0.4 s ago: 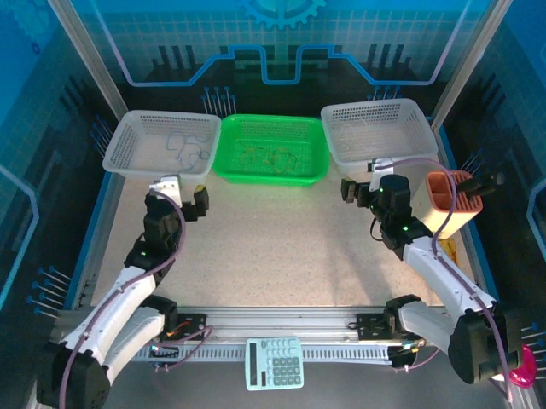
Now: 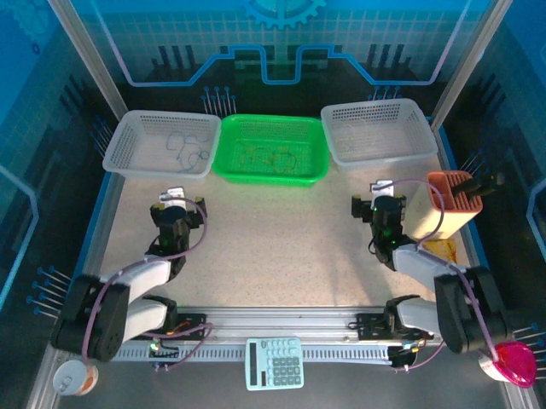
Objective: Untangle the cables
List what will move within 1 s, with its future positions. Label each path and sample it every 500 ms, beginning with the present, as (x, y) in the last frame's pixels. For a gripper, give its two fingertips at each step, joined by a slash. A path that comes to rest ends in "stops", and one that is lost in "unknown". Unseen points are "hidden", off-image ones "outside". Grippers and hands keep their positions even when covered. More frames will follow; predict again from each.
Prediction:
robot's left gripper: (164, 203)/(195, 199) (178, 194)/(207, 194) (179, 187)/(207, 188)
robot's right gripper: (361, 196)/(392, 196) (352, 193)/(381, 189) (351, 190)/(379, 186)

